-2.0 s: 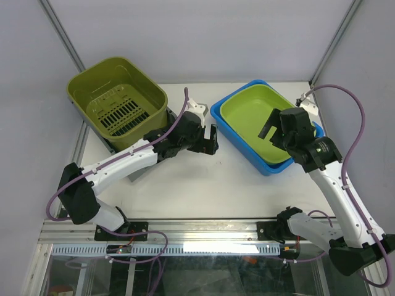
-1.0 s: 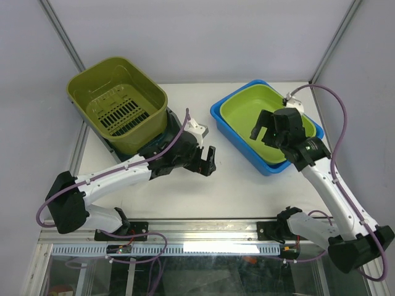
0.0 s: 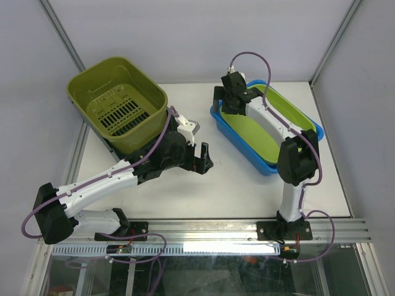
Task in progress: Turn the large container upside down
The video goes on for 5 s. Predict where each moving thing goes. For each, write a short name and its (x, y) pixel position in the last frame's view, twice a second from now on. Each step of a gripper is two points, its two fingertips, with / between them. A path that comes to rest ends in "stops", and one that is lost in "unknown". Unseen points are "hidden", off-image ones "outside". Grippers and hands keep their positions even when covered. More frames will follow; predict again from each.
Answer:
large blue plastic bin: (267, 128) (277, 128) (278, 128) (278, 128) (283, 124) (283, 124) (283, 124) (283, 124) (282, 124) (281, 124) (274, 121)
lime green plastic tub: (267, 125) (278, 125) (280, 125) (280, 125) (285, 121) (285, 121) (285, 121) (285, 121) (284, 119) (281, 118) (273, 115)
robot's left gripper: (193, 157)/(212, 164) (193, 157)/(212, 163) (194, 159)/(213, 166) (196, 160)/(215, 167) (197, 160)/(216, 167) (206, 155)/(224, 163) (210, 153)/(228, 161) stops
robot's right gripper: (218, 110)/(237, 111) (233, 108)/(253, 110) (236, 136)/(258, 136) (228, 145)/(248, 147) (230, 123)/(250, 125) (277, 123)/(298, 135) (306, 128)/(327, 140) (320, 118)/(342, 129) (313, 123)/(334, 132) (308, 122)/(325, 131) (313, 129)/(315, 131)

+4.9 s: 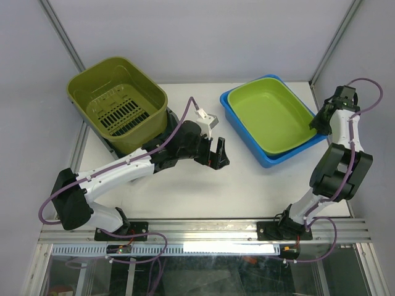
large blue plastic bin: (275, 121) (272, 118) (272, 118) (272, 118) (272, 118) (272, 118) (272, 118) (269, 111) (271, 109) (271, 109) (277, 106)
lime green plastic tub: (272, 116) (276, 112) (269, 114) (241, 127) (221, 152) (219, 178) (219, 186) stops
robot's left gripper: (211, 154)/(229, 162) (213, 148)/(231, 156) (212, 121)/(231, 131) (200, 110)/(221, 119) (199, 108)/(220, 118) (209, 133)/(228, 141) (212, 153)/(230, 160) (209, 159)/(228, 166) (211, 161)/(229, 167) (204, 141)/(223, 146) (198, 138)/(218, 143)
robot's right gripper: (312, 128)/(316, 131) (320, 122)/(320, 122) (330, 111)/(330, 111) (303, 117)/(303, 117) (275, 154)/(275, 155) (266, 172)/(270, 175) (267, 156)/(275, 163) (263, 140)/(270, 148) (289, 131)/(296, 143) (227, 101)/(238, 105) (216, 99)/(225, 102)

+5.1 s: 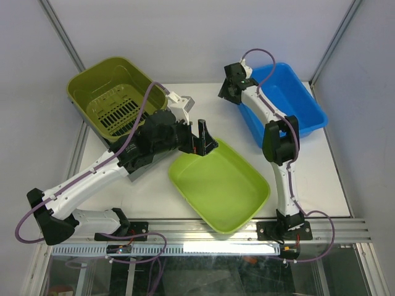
large blue plastic bin: (279, 105) (292, 103) stops
lime green plastic tub: (219, 186) (219, 186) (219, 186) (219, 186) (219, 186) (227, 161) (210, 154) (224, 153) (224, 157) (217, 162) (216, 162)
robot's left gripper: (198, 139)/(217, 144) (198, 140)/(218, 145) (188, 152)/(208, 156) (153, 134)/(176, 132) (150, 129)/(173, 123) (155, 125)/(177, 120) (163, 117)/(184, 113) (170, 117)/(190, 113) (178, 121)/(196, 118) (179, 129)/(197, 126) (192, 165)/(210, 169)
robot's right gripper: (224, 96)/(233, 100) (237, 88)/(248, 93) (226, 133)/(239, 133) (199, 196)/(213, 189) (194, 213)/(199, 209) (204, 174)/(205, 173) (201, 147)/(202, 148) (232, 143)/(232, 144) (241, 149)/(243, 154) (248, 154)/(258, 164) (254, 157)/(267, 166)

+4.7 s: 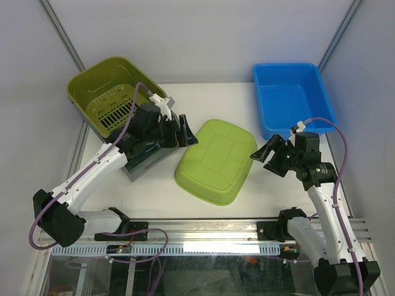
large blue plastic bin: (294, 102) (294, 102) (294, 102) (294, 102) (294, 102) (294, 102) (294, 102) (294, 102) (294, 102) (295, 103) (281, 103)
lime green plastic tub: (216, 162) (216, 162) (215, 160) (211, 153) (210, 149) (218, 138) (224, 127) (226, 124) (225, 124) (225, 123) (223, 120)
robot's left gripper: (179, 142)/(198, 141) (191, 177)/(210, 182) (198, 197)/(215, 207) (206, 194)/(223, 204) (200, 181)/(219, 188) (211, 167)/(230, 171) (231, 135)/(247, 136) (226, 137)/(242, 140) (227, 165)/(244, 172) (227, 159)/(243, 164) (233, 153)/(249, 158)
robot's right gripper: (252, 156)/(264, 165) (256, 155)/(270, 164) (243, 176)/(247, 178) (237, 155)/(238, 156) (271, 142)/(278, 146) (276, 147)/(284, 151) (281, 142)/(291, 147) (269, 127)/(285, 132) (259, 110)/(272, 113) (259, 111)/(261, 111) (256, 106)/(258, 106)

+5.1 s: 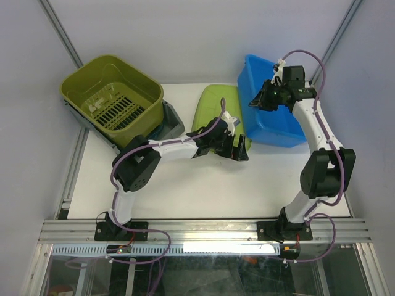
large blue plastic bin: (276, 102) (258, 98) (259, 104) (267, 105) (278, 111) (278, 111) (262, 107) (267, 108) (282, 112) (284, 112) (283, 120)
lime green plastic tub: (222, 120) (218, 121) (214, 121) (214, 121) (214, 121) (213, 121) (210, 120) (210, 120) (209, 118) (199, 106) (197, 104)
robot's left gripper: (232, 154)/(248, 158) (223, 145)/(239, 151) (217, 144)/(234, 150) (216, 144)/(233, 151) (216, 144)/(233, 150) (217, 145)/(234, 151) (212, 139)/(230, 144) (212, 139)/(230, 144) (214, 138)/(231, 144) (215, 140)/(232, 145) (217, 141)/(234, 146)
robot's right gripper: (250, 105)/(252, 106) (244, 96)/(246, 97) (268, 90)/(267, 92) (281, 92)/(280, 94) (289, 100)/(289, 102) (282, 100)/(282, 103) (262, 93)/(262, 96) (283, 99)/(282, 101) (298, 107)/(298, 110) (291, 132)/(291, 138) (291, 136)/(295, 152)

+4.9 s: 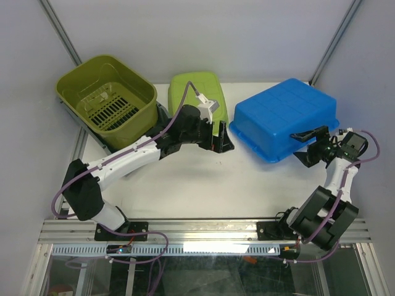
large blue plastic bin: (283, 120) (283, 123) (282, 124) (286, 103) (285, 99) (285, 98) stops
lime green plastic tub: (197, 104) (197, 103) (197, 103) (197, 103) (197, 103) (197, 103) (197, 103) (197, 104) (197, 104) (205, 111) (208, 114)
robot's left gripper: (217, 141)/(234, 147) (218, 142)/(235, 147) (219, 137)/(236, 142) (216, 137)/(233, 142) (215, 133)/(234, 138) (205, 133)/(226, 137) (207, 125)/(228, 128) (200, 106)/(219, 105) (211, 109)/(228, 111) (231, 120)/(246, 127) (224, 119)/(241, 125)
robot's right gripper: (291, 135)/(294, 151) (291, 140)/(298, 156) (256, 141)/(264, 155) (257, 111)/(264, 126) (263, 116)/(270, 131) (254, 109)/(261, 123) (257, 110)/(264, 125) (251, 105)/(258, 119) (264, 106)/(275, 117) (275, 118)/(288, 129) (274, 123)/(289, 133)

